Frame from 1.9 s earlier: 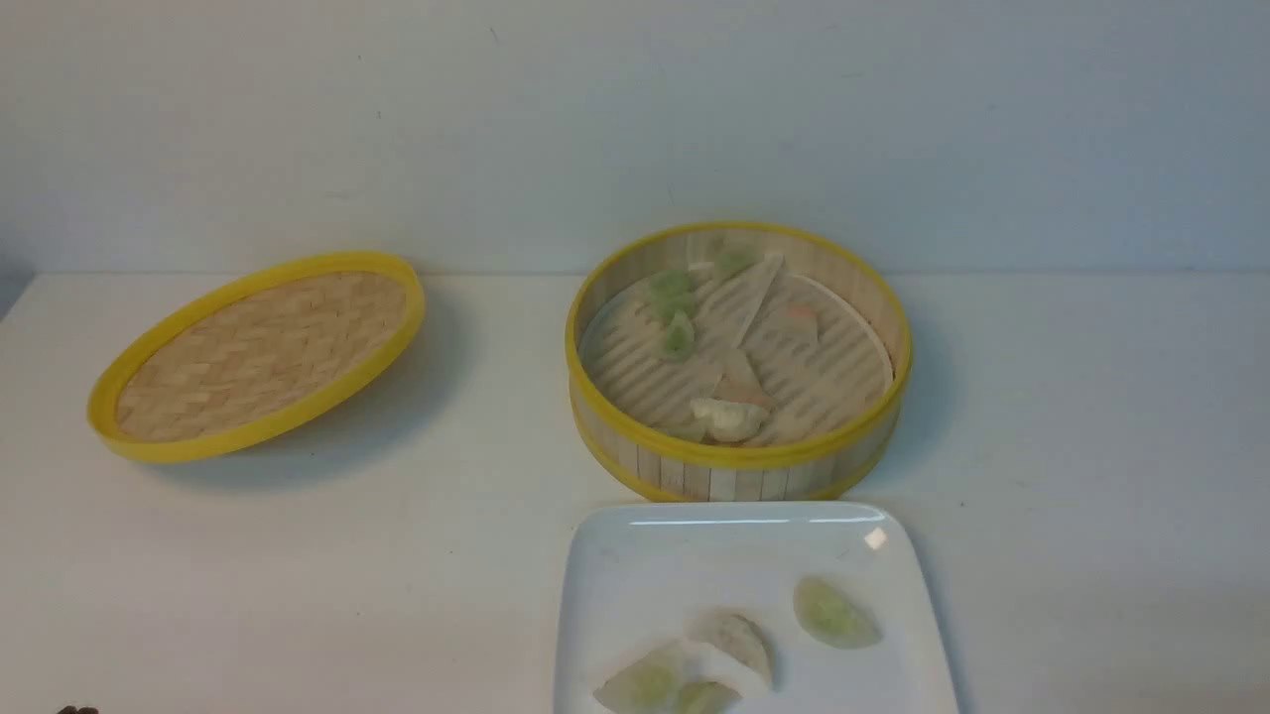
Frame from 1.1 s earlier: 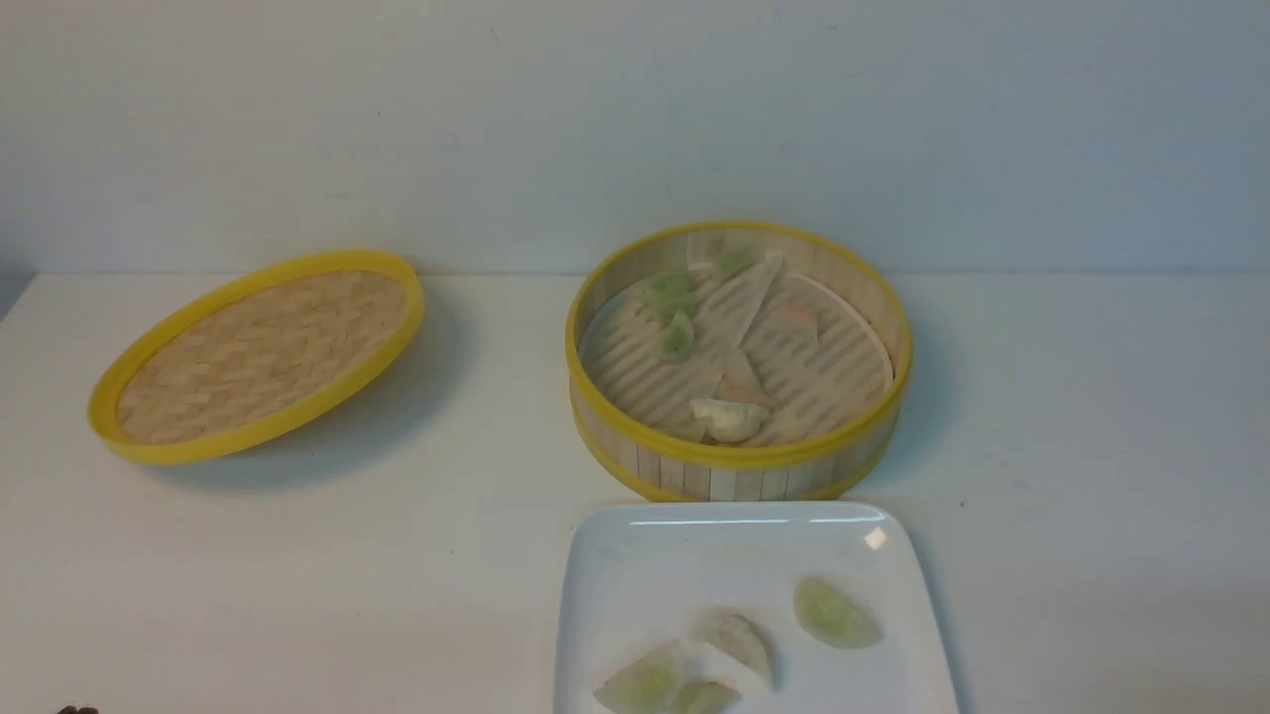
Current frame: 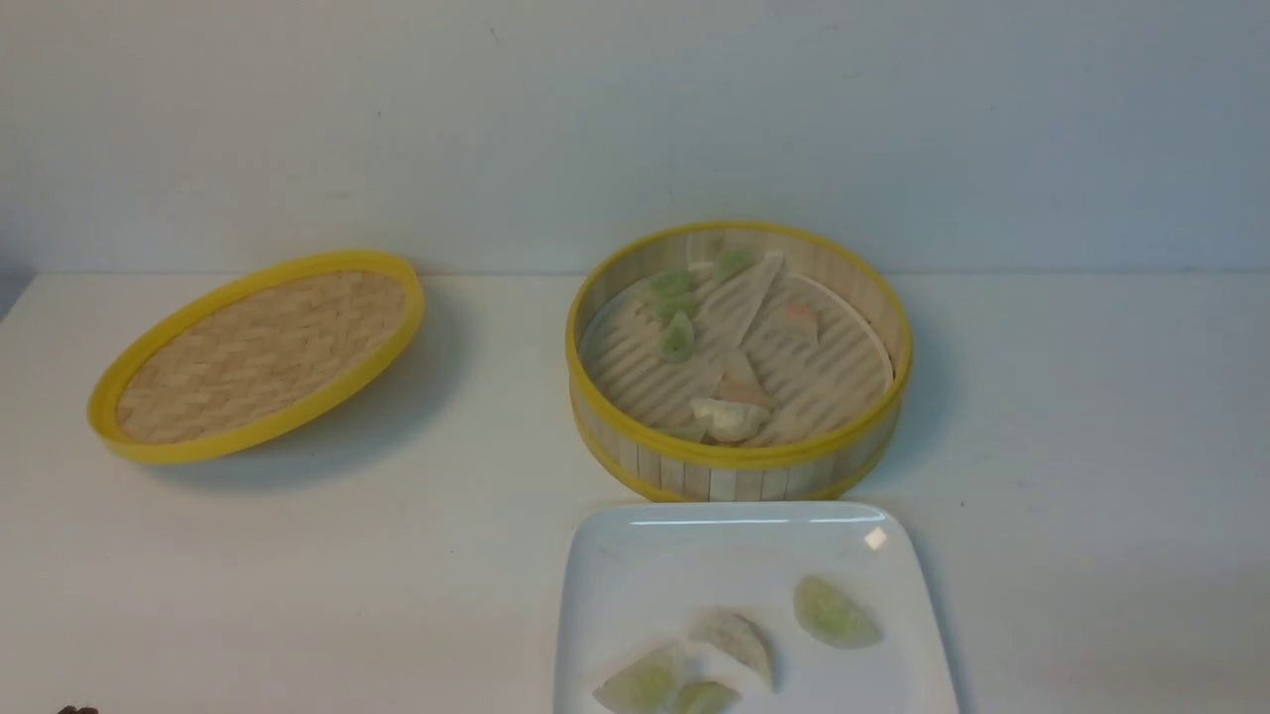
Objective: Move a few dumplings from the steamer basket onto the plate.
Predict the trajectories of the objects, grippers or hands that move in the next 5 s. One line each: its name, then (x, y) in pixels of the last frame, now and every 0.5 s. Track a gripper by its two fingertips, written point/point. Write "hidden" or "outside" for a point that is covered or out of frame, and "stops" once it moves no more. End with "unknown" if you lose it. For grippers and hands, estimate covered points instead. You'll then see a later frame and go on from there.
pink dumpling: (796, 323) (796, 323) (796, 323) (796, 323) (796, 323) (796, 323) (796, 323) (796, 323) (796, 323) (807, 466) (819, 609)
robot's left gripper: outside outside outside outside (22, 410)/(22, 410) (314, 439)/(314, 439) (496, 391)/(496, 391) (496, 425)/(496, 425) (495, 424)/(495, 424) (500, 415)/(500, 415) (501, 414)/(501, 414)
robot's right gripper: outside outside outside outside (1108, 256)/(1108, 256) (968, 264)/(969, 264) (850, 260)/(874, 252) (786, 310)/(828, 295) (796, 325)/(816, 317) (836, 177)/(862, 171) (847, 652)/(870, 633)

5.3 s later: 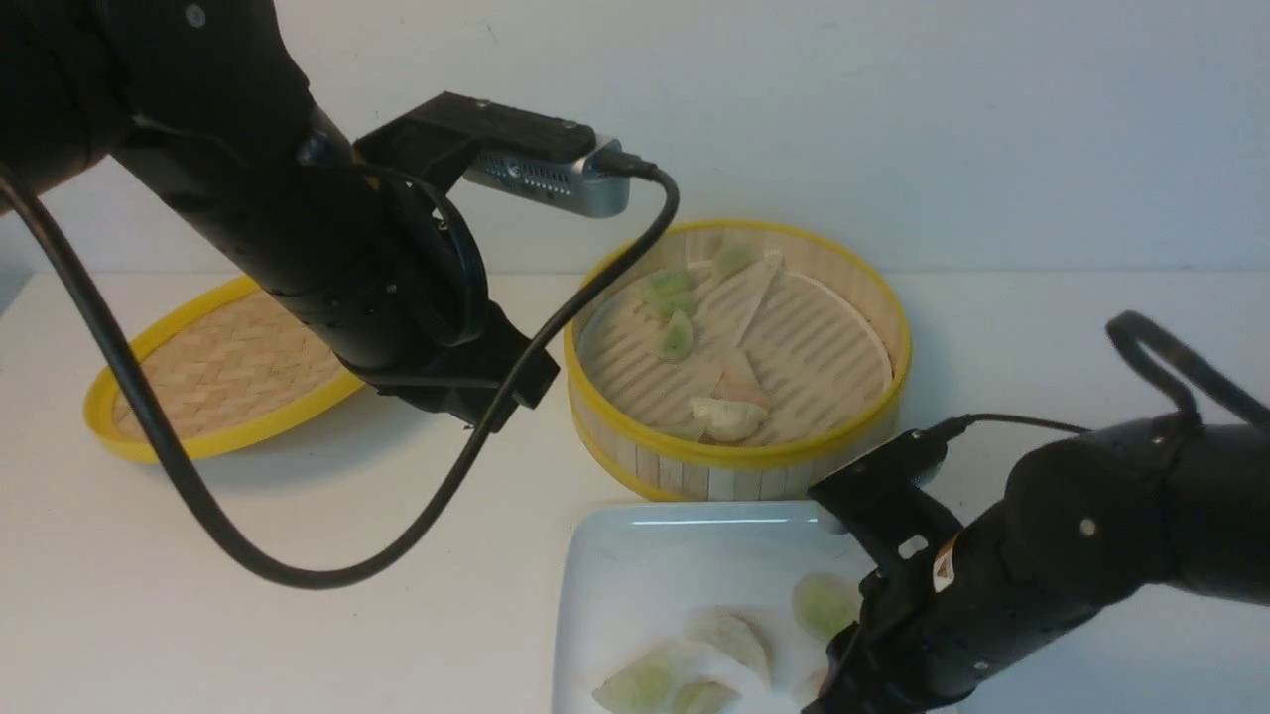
green dumpling: (677, 335) (677, 335) (677, 335) (677, 335) hidden hidden (693, 238) (690, 198) (654, 433) (639, 553) (640, 586)
robot's left gripper: (502, 413)/(502, 413) (515, 384)/(515, 384) (614, 299)/(614, 299) (656, 309)/(678, 322) (653, 347)/(685, 366) (663, 348)/(678, 358) (664, 250)/(681, 259) (658, 216)/(680, 225) (601, 474)/(621, 487) (599, 561)/(619, 574) (612, 588)/(635, 606)
robot's right gripper: (839, 701)/(862, 683) (815, 689)/(869, 649) (1022, 439)/(1029, 434) (1227, 482)/(1227, 482) (1232, 492)/(1232, 492) (1237, 502)/(1237, 502) (1246, 497)/(1246, 497) (1247, 496)/(1247, 496) stops

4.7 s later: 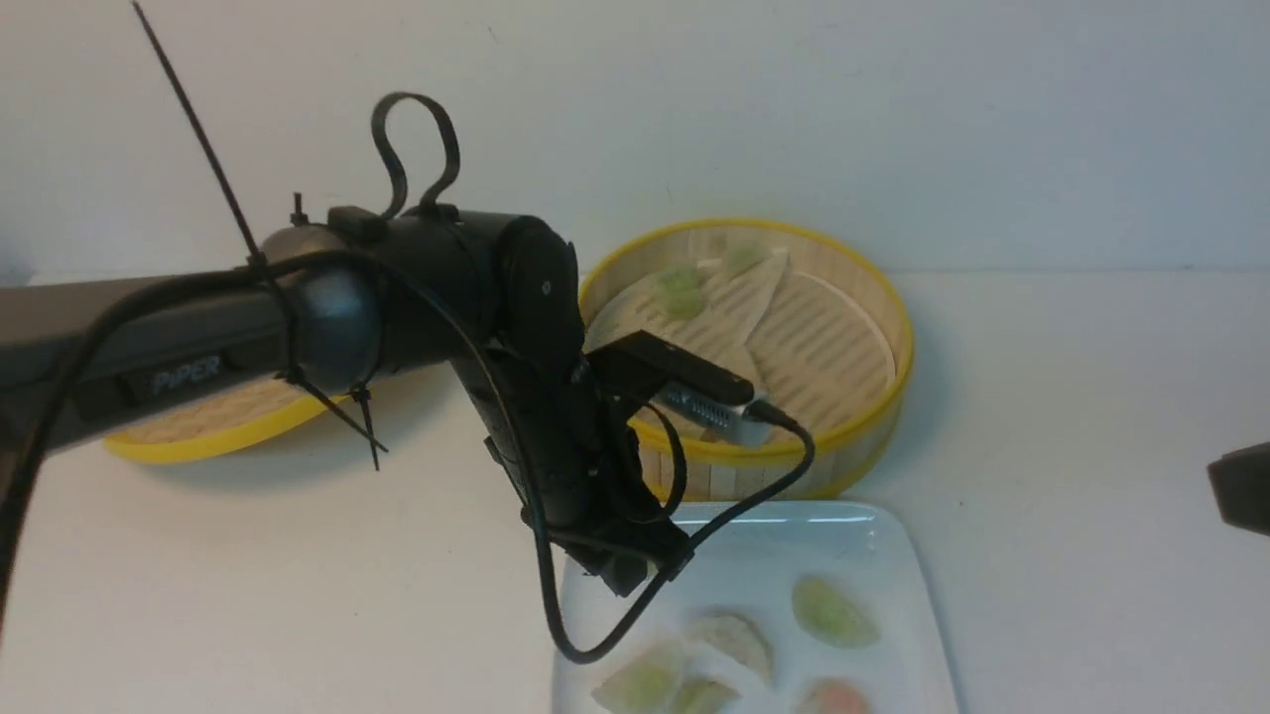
green dumpling: (643, 571) (639, 595) stops
pink dumpling: (740, 371) (740, 371) (740, 371) (740, 371) (740, 371) (739, 361) (751, 286) (818, 196) (808, 499) (790, 566) (771, 592)
robot's left gripper: (613, 565)/(632, 578) (608, 570)/(652, 604) (576, 318)/(578, 319) (292, 274)/(292, 274) (137, 382)/(137, 382) (110, 369)/(110, 369) (110, 369)/(110, 369) (107, 369)/(107, 369) (107, 368)/(107, 368) (112, 378)/(112, 378) (112, 378)/(112, 378)
robot's right gripper: (1245, 491)/(1245, 491) (1253, 458)/(1253, 458) (1090, 273)/(1090, 273) (854, 261)/(855, 261) (747, 335)/(790, 322) (724, 364)/(751, 358) (736, 284)/(763, 277) (788, 203)/(820, 195) (791, 540)/(819, 531) (761, 552)/(795, 543) (787, 540)/(825, 523)

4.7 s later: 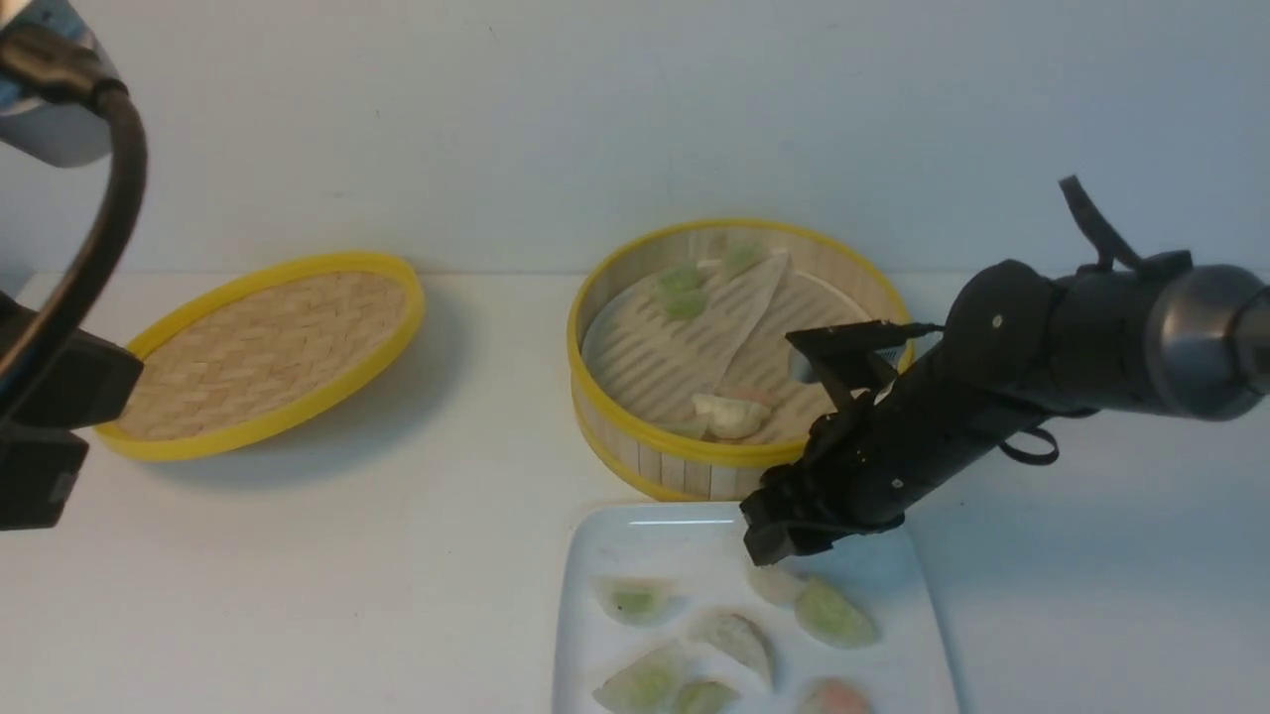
pink dumpling: (778, 583) (767, 598) (760, 607) stops
robot's left gripper: (112, 378)/(112, 378) (118, 369)/(118, 369) (253, 151)/(253, 151) (401, 130)/(401, 130) (252, 150)/(252, 150) (51, 271)/(51, 271) (114, 246)/(114, 246) (112, 243)/(112, 243) (112, 243)/(112, 243) (73, 430)/(73, 430) (14, 618)/(14, 618)
robot's right gripper: (757, 548)/(798, 536) (890, 415)/(908, 406) outside outside outside outside outside outside outside outside outside

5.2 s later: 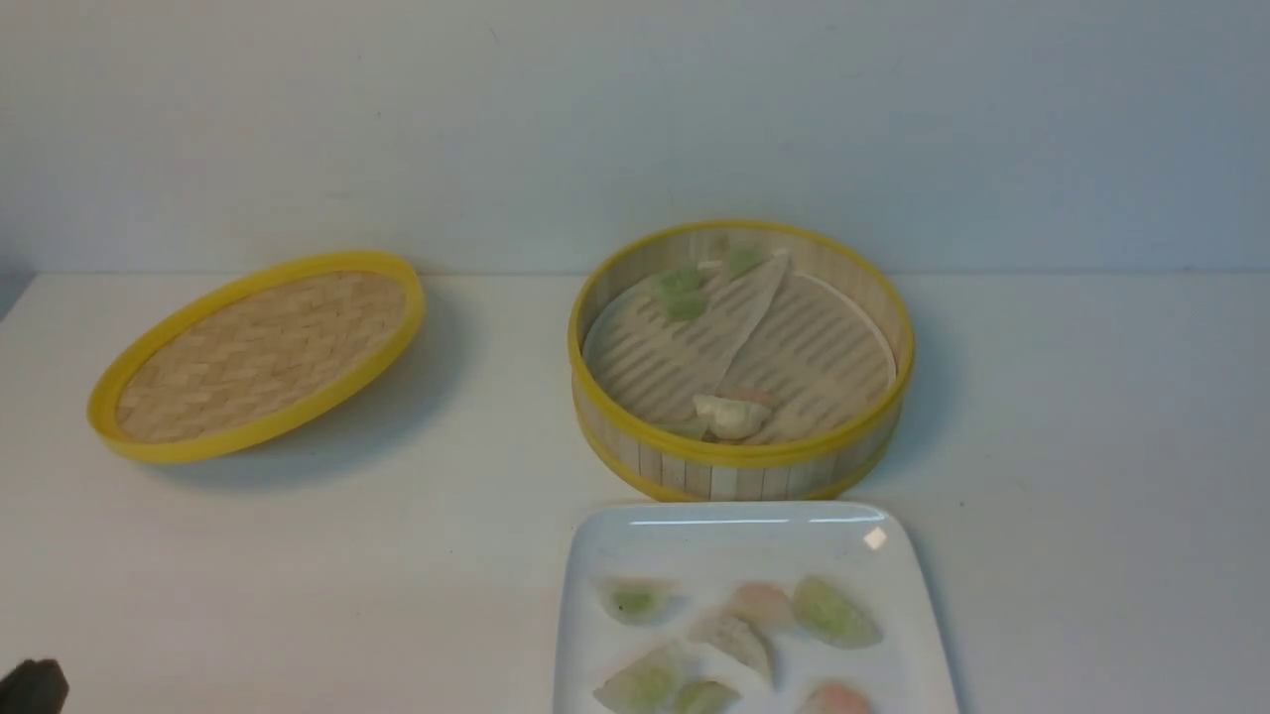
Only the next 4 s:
robot's left gripper: (52, 672)/(52, 672) outside stops

